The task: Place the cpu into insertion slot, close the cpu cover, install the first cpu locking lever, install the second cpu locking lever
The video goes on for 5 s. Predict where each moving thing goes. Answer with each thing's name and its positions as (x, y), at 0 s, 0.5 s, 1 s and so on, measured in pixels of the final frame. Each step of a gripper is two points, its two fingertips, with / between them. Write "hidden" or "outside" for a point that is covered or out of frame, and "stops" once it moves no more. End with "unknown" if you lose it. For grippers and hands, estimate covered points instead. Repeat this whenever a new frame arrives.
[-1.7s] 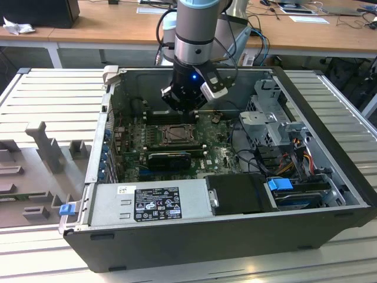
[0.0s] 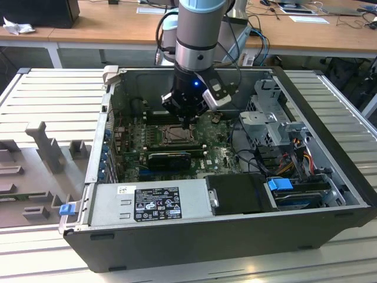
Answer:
metal cpu locking lever: (176, 136) (176, 136) (176, 136) (176, 136) (176, 137) (176, 138) (175, 140) (175, 141) stops
gripper: (185, 127)/(185, 127) (186, 131)/(185, 131) (186, 137)/(186, 137) (184, 137)/(184, 137) (173, 139)/(173, 139) (171, 142)/(171, 142) (169, 144)/(168, 144) (166, 144)/(166, 144) (163, 144)/(162, 144) stops

